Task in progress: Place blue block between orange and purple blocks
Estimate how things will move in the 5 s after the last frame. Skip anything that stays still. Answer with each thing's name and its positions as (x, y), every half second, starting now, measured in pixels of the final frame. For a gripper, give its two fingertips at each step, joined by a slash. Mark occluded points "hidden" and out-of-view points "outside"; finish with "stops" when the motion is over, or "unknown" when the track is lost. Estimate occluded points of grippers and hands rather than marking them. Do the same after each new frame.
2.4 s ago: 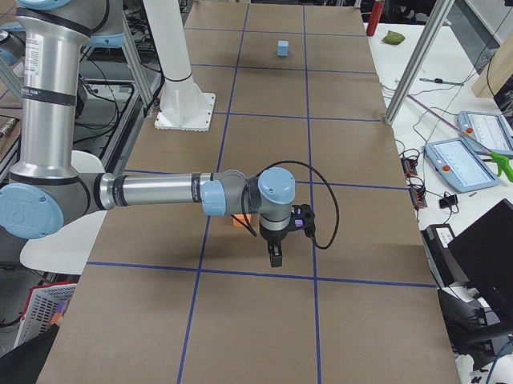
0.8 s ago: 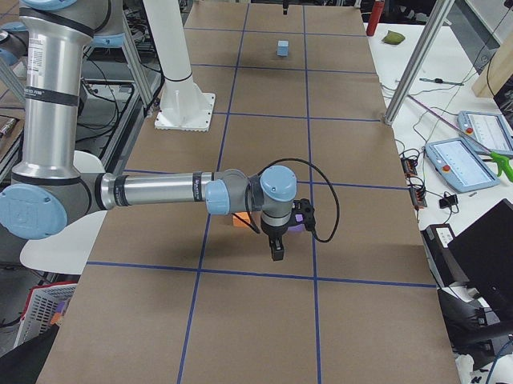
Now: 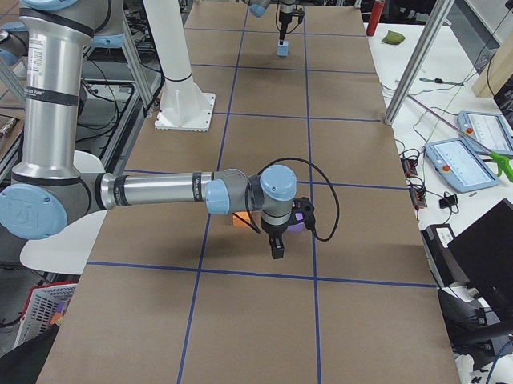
light blue block: (283, 49) (283, 49) (283, 49) (285, 51) (289, 55) (271, 100) (266, 122) (265, 132) stops
robot's left gripper: (283, 36)/(281, 44) (282, 39)/(281, 47) (282, 44)/(280, 52) (285, 48)/(283, 53) (287, 54)/(287, 59) (271, 93)/(271, 100) (264, 125)/(264, 133) (266, 128)/(265, 137) (267, 129)/(266, 138) (266, 130)/(266, 138) (268, 125)/(267, 138)
robot's right gripper: (270, 228)/(275, 254) (268, 227)/(273, 253) (269, 226)/(274, 252) (269, 225)/(275, 251) (269, 221)/(275, 247) (269, 218)/(275, 244) (269, 217)/(275, 243) (269, 217)/(275, 243) (269, 215)/(274, 241) (269, 214)/(275, 240) (272, 208)/(279, 233)

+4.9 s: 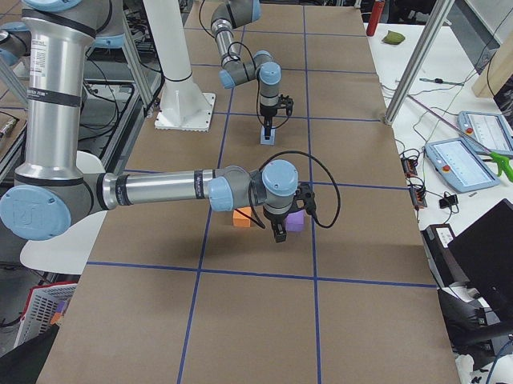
light blue block: (268, 135) (268, 135) (268, 135) (268, 135) (268, 135) (268, 135) (268, 135) (268, 140) (268, 161) (268, 182) (269, 201)
robot's left gripper: (268, 126)/(267, 139) (276, 116)/(276, 128) (282, 81)/(283, 90) (283, 54)/(283, 62) stops
robot's right gripper: (271, 210)/(278, 235) (288, 175)/(293, 199) (291, 131)/(291, 150) (275, 117)/(272, 133) (268, 123)/(265, 137) (267, 126)/(264, 140) (269, 128)/(267, 141) (272, 134)/(270, 143) (282, 129)/(279, 140) (282, 166)/(280, 178) (273, 200)/(271, 213)

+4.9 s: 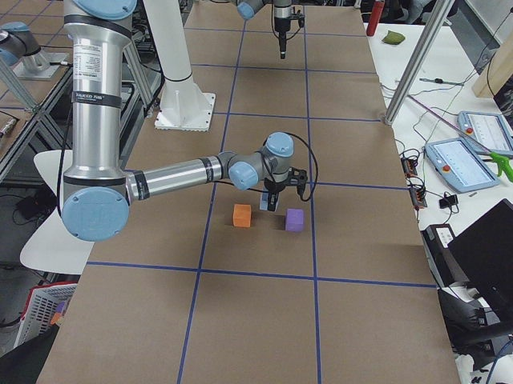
light blue block: (269, 200) (269, 207) (269, 215) (269, 219) (269, 219) (269, 219) (269, 219) hidden hidden (269, 219) (269, 219)
robot's left gripper: (282, 51)/(282, 58) (282, 51)/(282, 59) (282, 51)/(282, 59) (282, 52)/(282, 59) (282, 52)/(282, 59) (282, 51)/(282, 59) (282, 51)/(283, 58) (287, 45)/(288, 53) (297, 24)/(295, 33) (301, 0)/(297, 9) outside
robot's right gripper: (273, 197)/(271, 210) (274, 212)/(272, 226) (274, 216)/(272, 229) (272, 215)/(271, 228) (273, 213)/(271, 229) (273, 209)/(272, 229) (278, 207)/(273, 231) (281, 215)/(275, 242) (271, 238)/(268, 267) (288, 241)/(288, 270) (297, 235)/(300, 264)

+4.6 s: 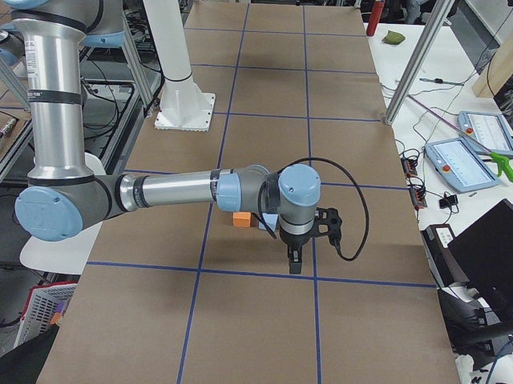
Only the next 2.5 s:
robot's left gripper: outside/(297, 3) outside outside outside stops
robot's right gripper: (294, 239)/(295, 268) (297, 234)/(300, 263) (293, 231)/(297, 258) (292, 221)/(297, 248) stops

